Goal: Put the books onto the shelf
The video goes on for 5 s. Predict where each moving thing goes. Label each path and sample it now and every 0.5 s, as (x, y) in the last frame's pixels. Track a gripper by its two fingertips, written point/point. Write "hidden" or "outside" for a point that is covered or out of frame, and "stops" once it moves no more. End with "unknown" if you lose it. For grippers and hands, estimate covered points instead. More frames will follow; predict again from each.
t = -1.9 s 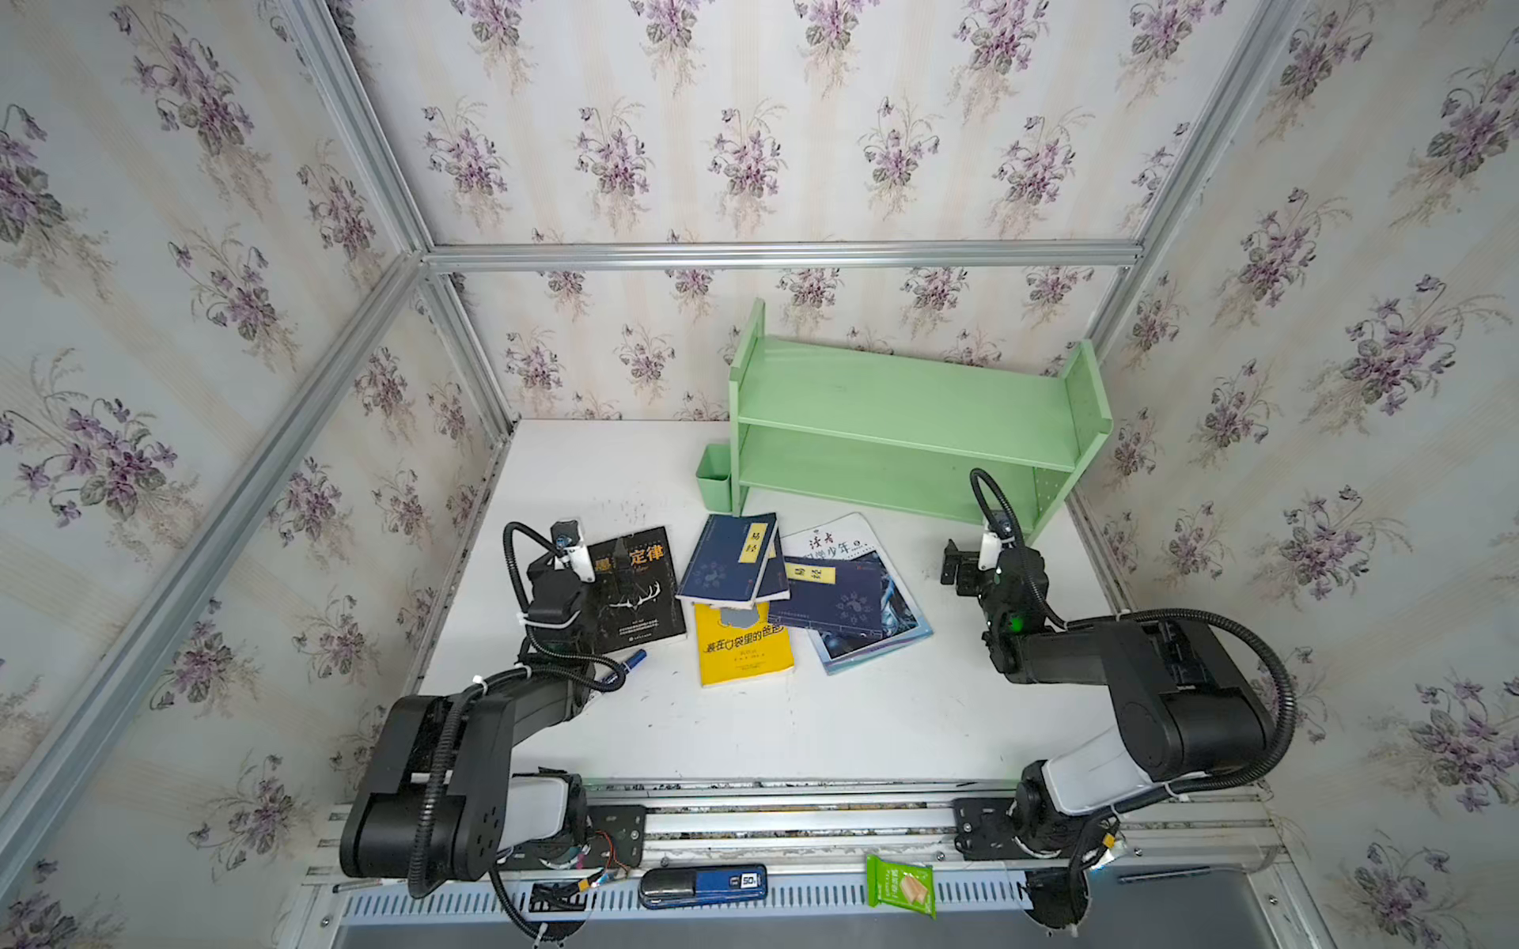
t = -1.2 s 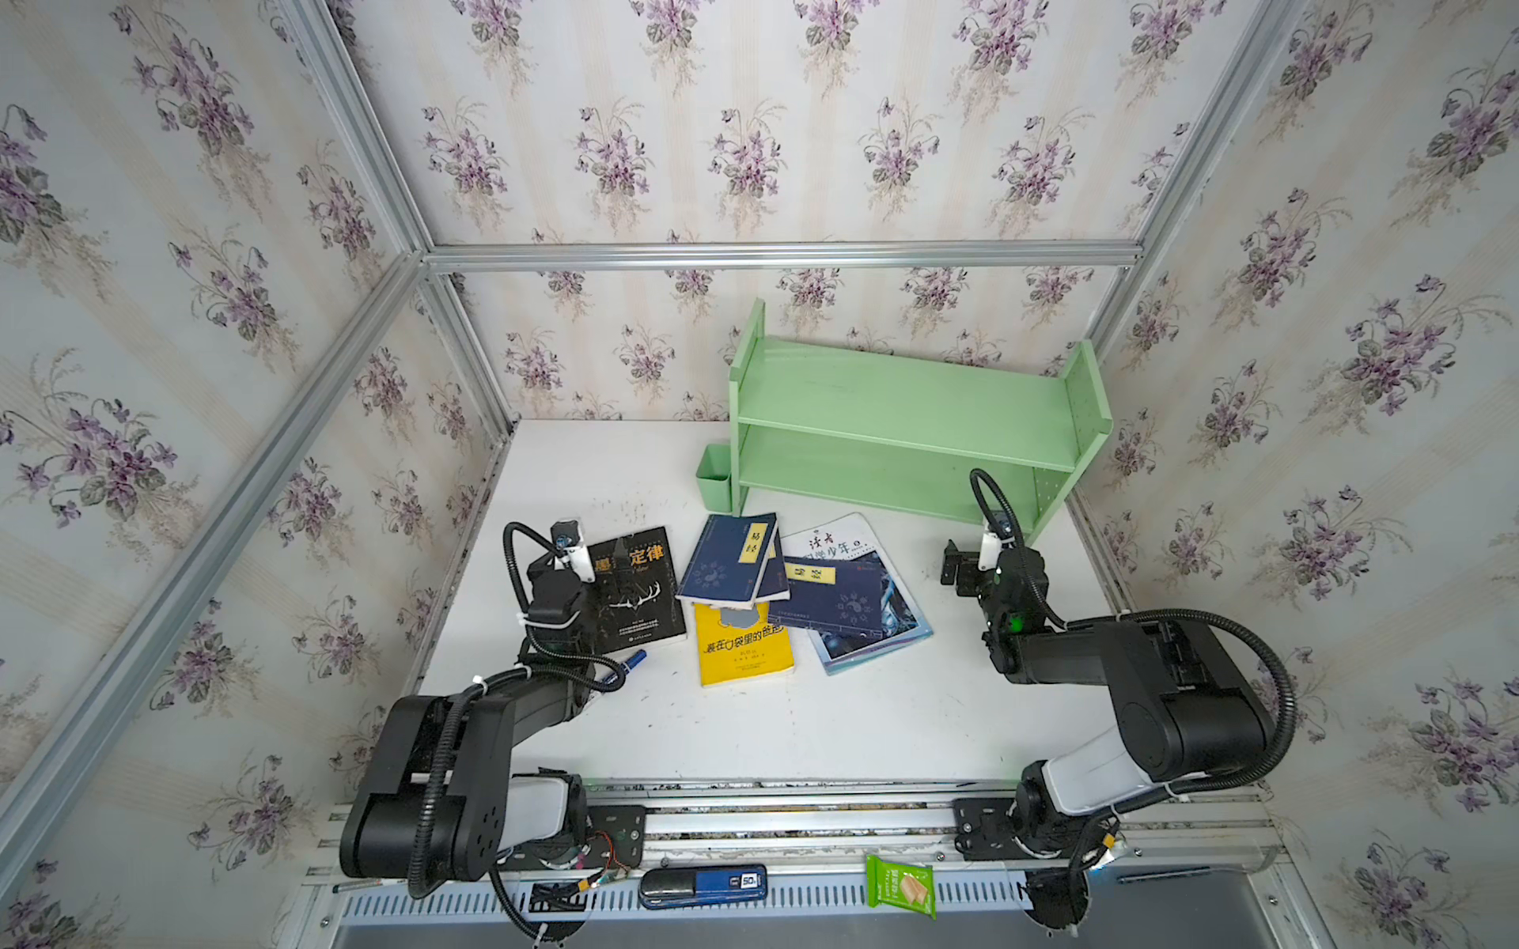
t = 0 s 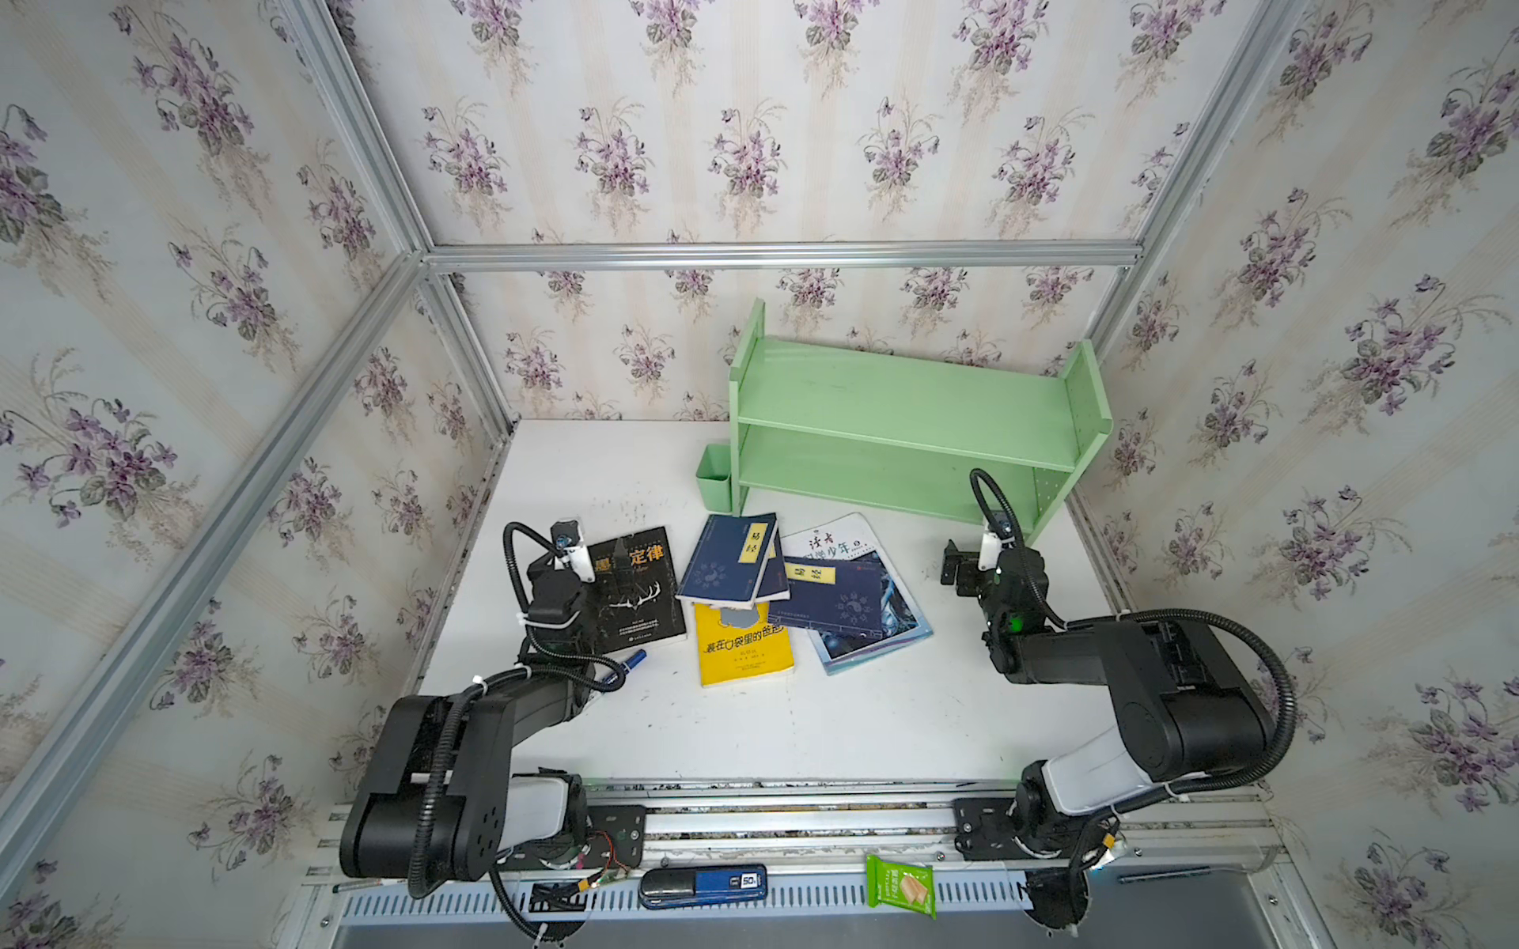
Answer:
robot's left gripper: (561, 548)/(621, 543) (559, 544)/(620, 539) (585, 531)/(636, 516) (702, 623)/(739, 612) (692, 634)/(730, 619) (671, 628)/(718, 617) (661, 584)/(725, 587) (644, 565)/(708, 562) (635, 553)/(684, 532) (655, 572)/(690, 539) (658, 573)/(692, 538)
robot's right gripper: (949, 543)/(1007, 544) (950, 543)/(1009, 544) (932, 528)/(982, 536) (849, 618)/(887, 623) (855, 633)/(894, 637) (847, 627)/(892, 636) (830, 613)/(878, 622) (832, 613)/(881, 624) (827, 609)/(877, 621) (805, 610)/(851, 617) (773, 588)/(815, 595)

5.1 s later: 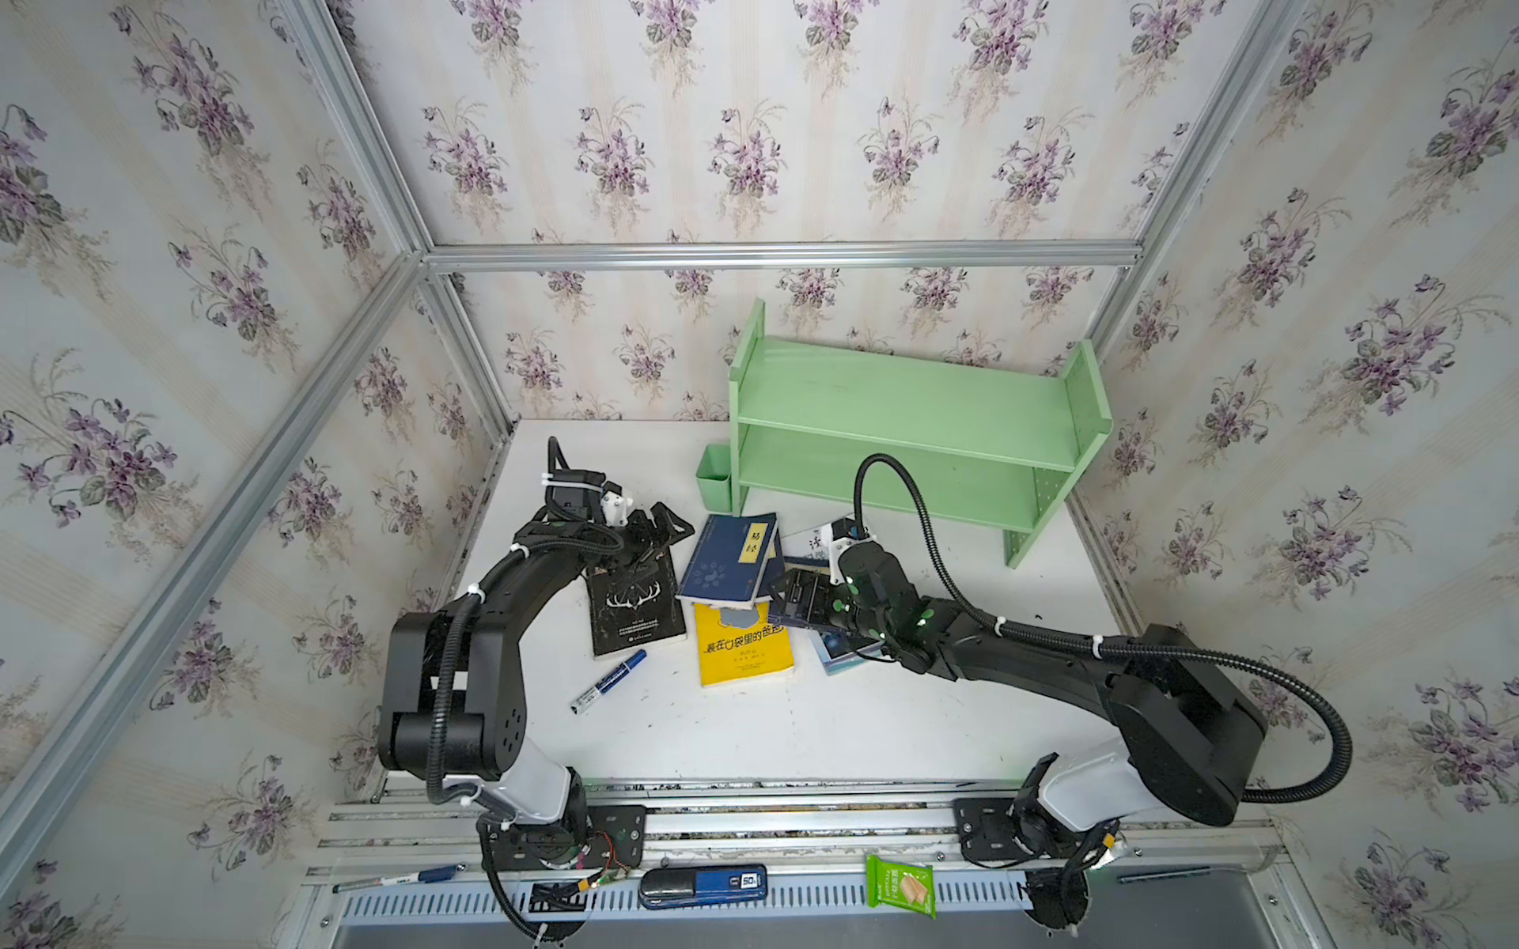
dark blue book with yellow label: (726, 558) (726, 558) (726, 558) (727, 555) (728, 551) (728, 547) (745, 549) (786, 519) (824, 498) stops
robot's left gripper: (659, 565)/(693, 531) (668, 581)/(703, 549) (678, 584)/(708, 554) (691, 578)/(711, 557) (707, 564)/(713, 557) (708, 556)/(711, 552) (719, 569)/(722, 567) (767, 541)/(770, 538) (809, 517)/(811, 513) (823, 519)/(825, 514) (823, 523)/(825, 517)
robot's right gripper: (769, 584)/(809, 591) (757, 574)/(789, 585) (746, 570)/(770, 581) (744, 573)/(764, 584) (744, 573)/(761, 583) (756, 570)/(775, 582) (813, 583)/(834, 595) (856, 586)/(872, 601) (834, 564)/(842, 582) (834, 546)/(839, 562) (834, 524)/(833, 533)

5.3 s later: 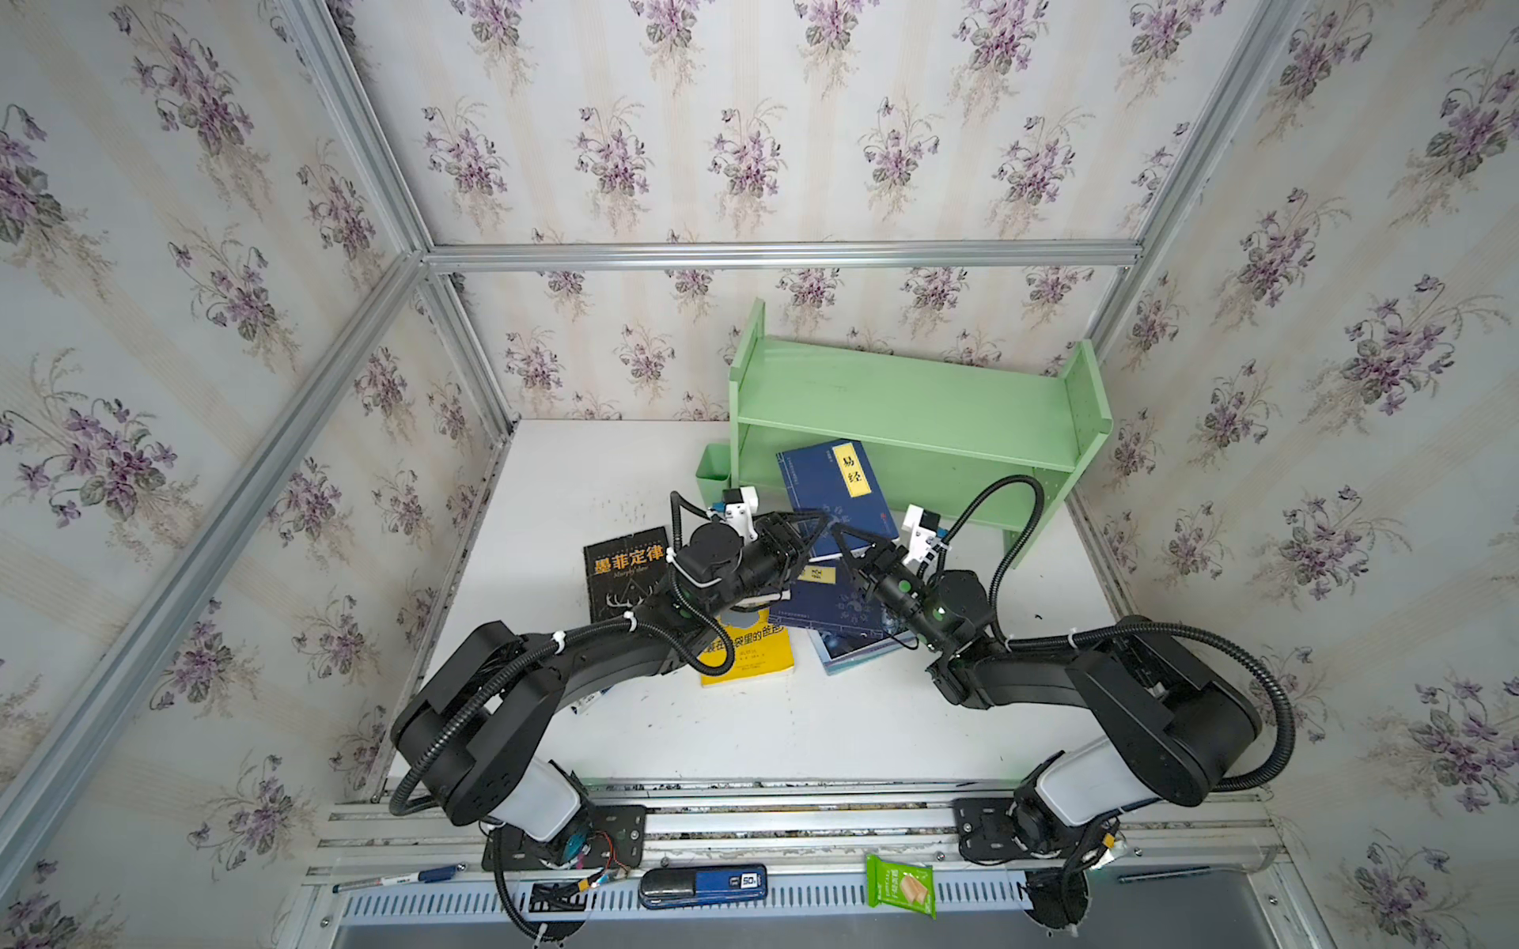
dark blue book with yellow label: (838, 498) (847, 501) (851, 515) (841, 513) (823, 499) (814, 491) (813, 477) stops
robot's left gripper: (822, 534)/(828, 517) (799, 524)/(813, 503) (813, 521)/(819, 512) (807, 516)/(807, 513) (796, 505)/(797, 502) (790, 507)/(790, 503) (778, 503)/(780, 488) (740, 515)/(752, 493) (727, 525)/(749, 502) (734, 523)/(755, 500) (753, 514)/(769, 494)
robot's right gripper: (834, 526)/(833, 531) (856, 530)/(855, 533) (859, 543)/(859, 546) (864, 558)/(866, 574) (830, 545)/(832, 561) (829, 529)/(829, 534) (839, 497)/(840, 501) (829, 489)/(830, 493) (827, 480)/(829, 491) (834, 486)/(836, 500) (839, 490)/(841, 500)

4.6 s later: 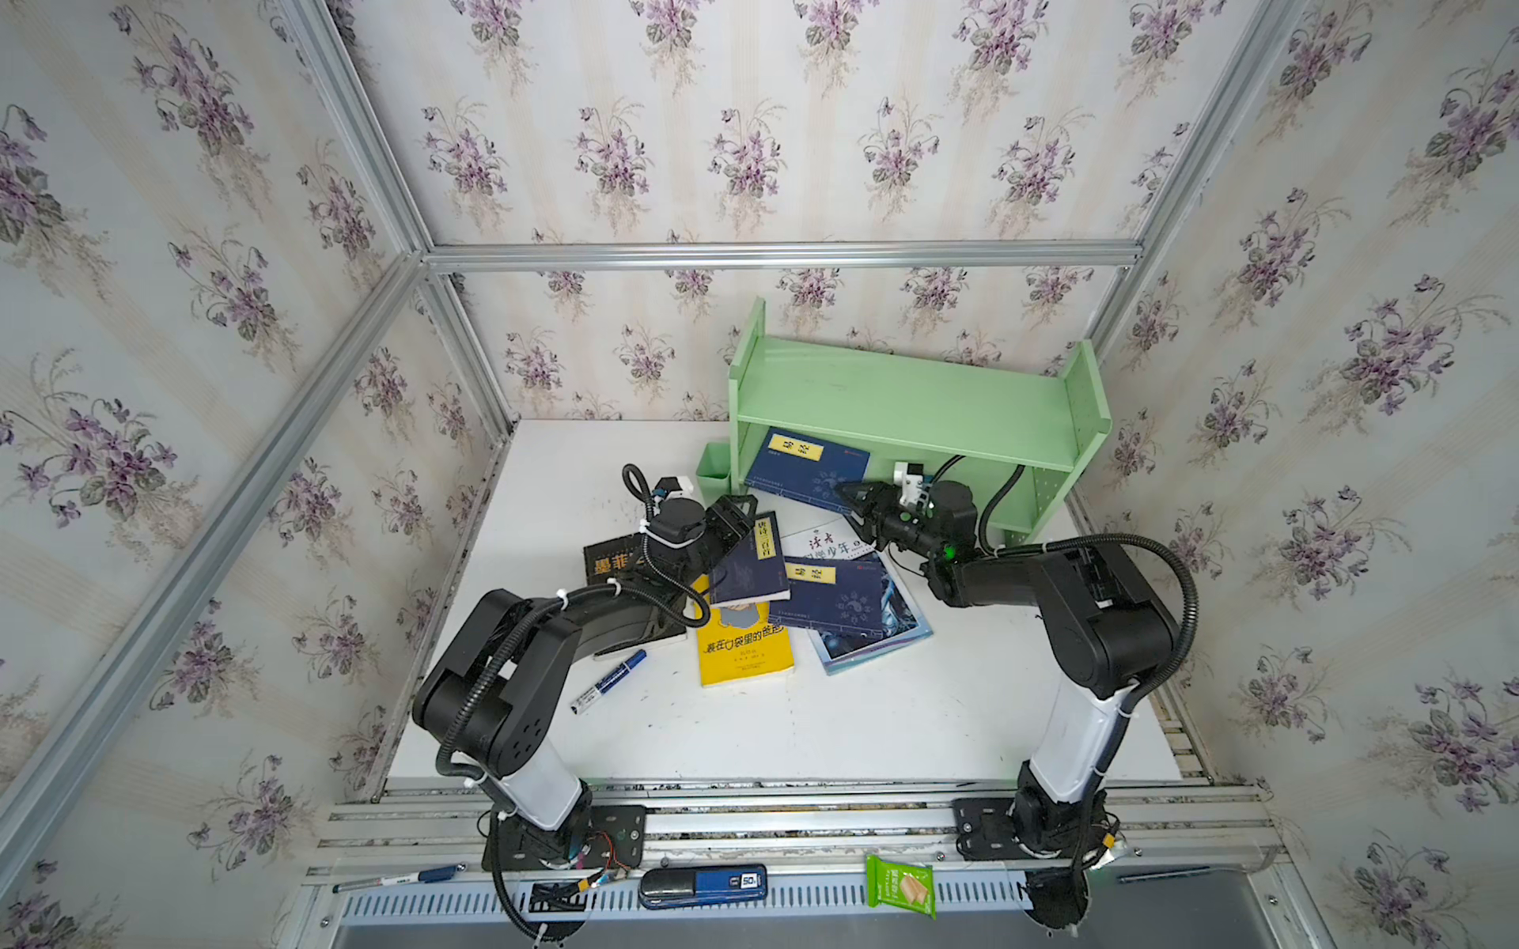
robot's left gripper: (734, 522)/(755, 500) (759, 509)/(774, 490) (773, 496)/(780, 484) (782, 484)/(783, 479) (780, 478)/(781, 474) (778, 474)/(779, 471) (778, 483)/(782, 466) (759, 500)/(775, 462) (736, 509)/(759, 472) stops

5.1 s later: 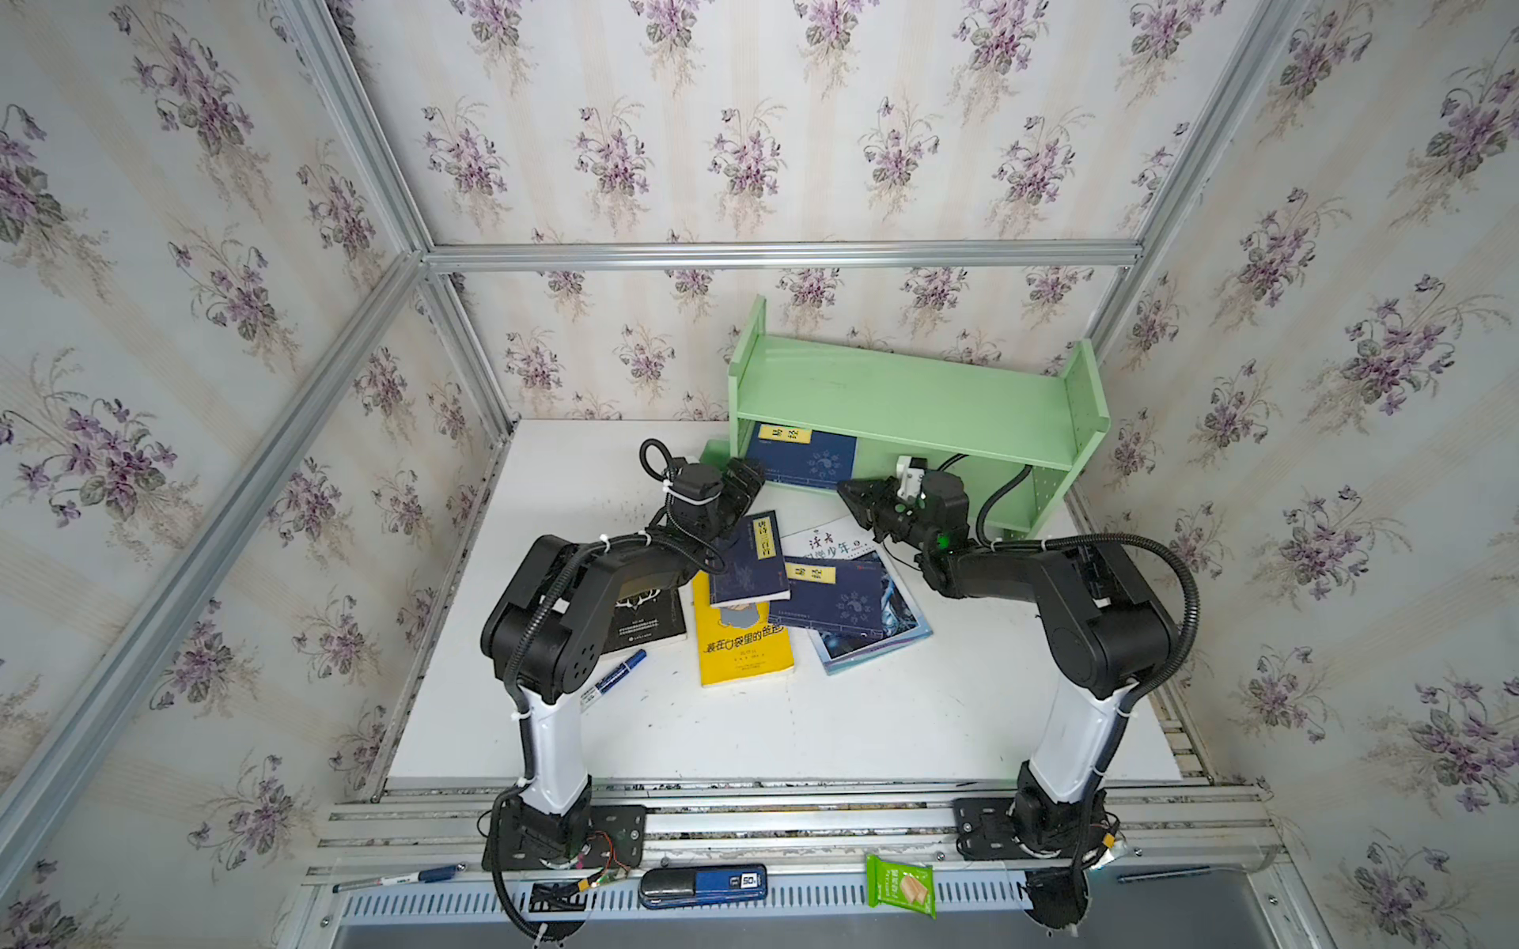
robot's left gripper: (740, 503)/(762, 465) (739, 509)/(760, 470) (740, 508)/(759, 469) (740, 509)/(758, 470) (744, 500)/(760, 462) (719, 540)/(749, 509) (706, 586)/(746, 562) (708, 587)/(744, 564) (712, 583)/(743, 562) (719, 586)/(742, 567) (735, 575)/(744, 563)
robot's right gripper: (840, 484)/(840, 488) (840, 481)/(843, 490) (849, 485)/(853, 492) (851, 485)/(854, 491) (854, 477)/(862, 488) (869, 520)/(882, 532) (844, 572)/(865, 581) (793, 570)/(817, 574) (780, 564)/(802, 568) (775, 575)/(790, 577) (774, 576)/(788, 578)

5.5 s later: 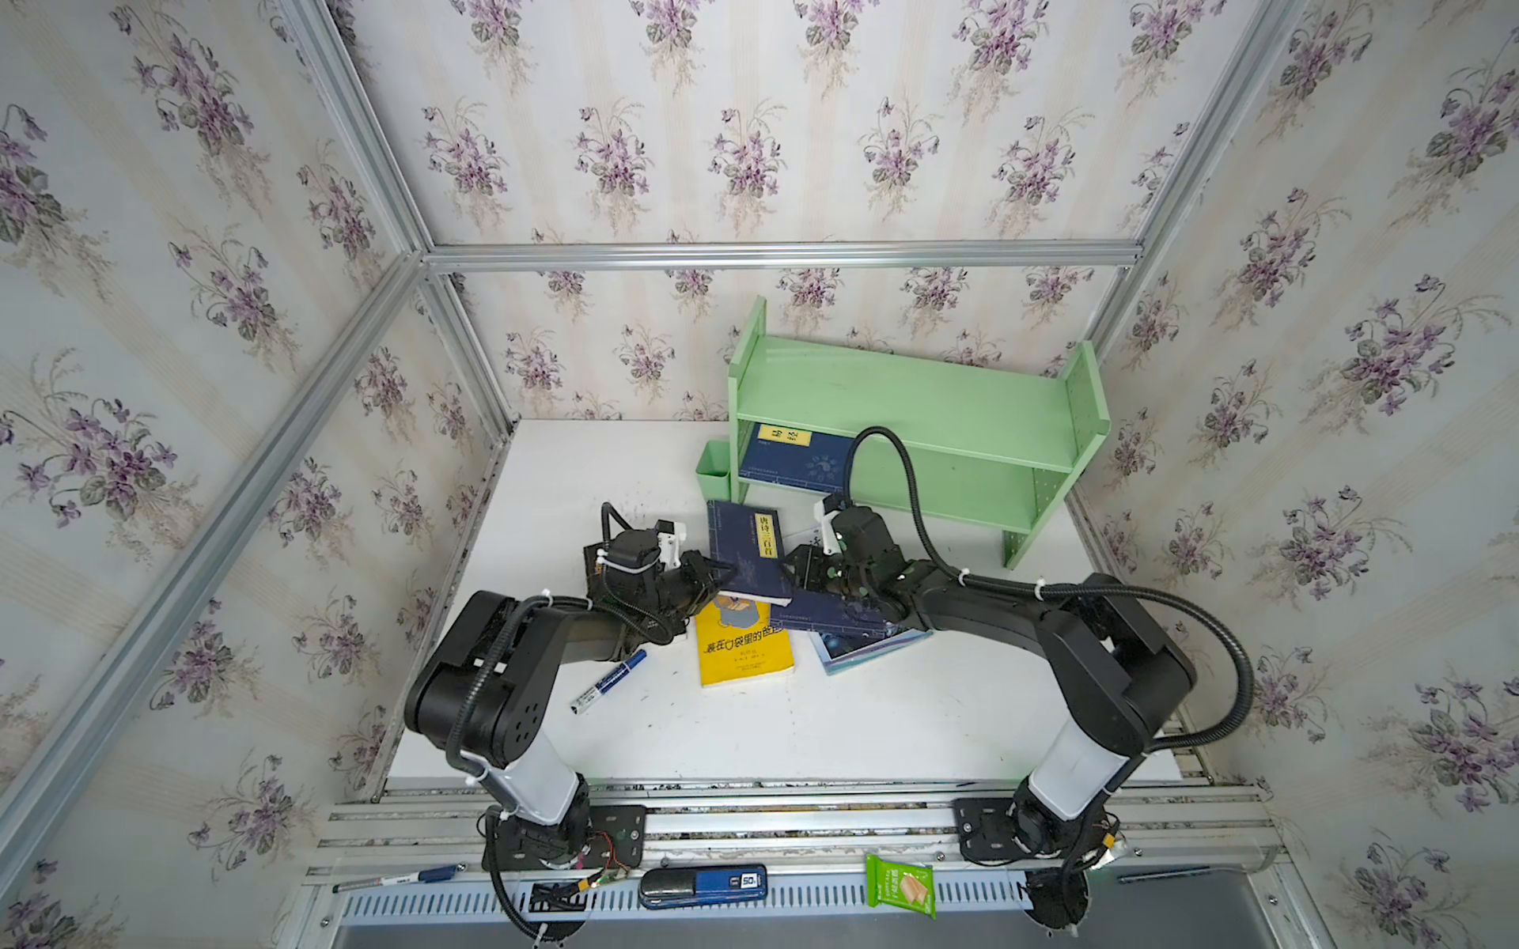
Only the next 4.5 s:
purple-blue book with yellow label: (750, 550) (757, 527) (755, 446) (802, 389) (819, 390) (835, 391) (835, 424) (832, 456) (813, 482) (797, 517)
robot's left gripper: (736, 574)/(738, 570) (736, 556)/(739, 555) (738, 486)/(740, 485) (782, 426)/(784, 424) (792, 431)/(793, 428) (762, 423)/(775, 412) (754, 449)/(781, 443) (781, 444)/(787, 443) (769, 488)/(771, 486) (759, 522)/(761, 520)
robot's right gripper: (780, 563)/(800, 567) (817, 531)/(850, 535) (831, 539)/(846, 538) (831, 481)/(826, 479) (829, 423)/(825, 425) (857, 423)/(857, 425) (879, 475)/(877, 476) (867, 468)/(865, 469) (866, 504)/(860, 517) (844, 551)/(841, 569)

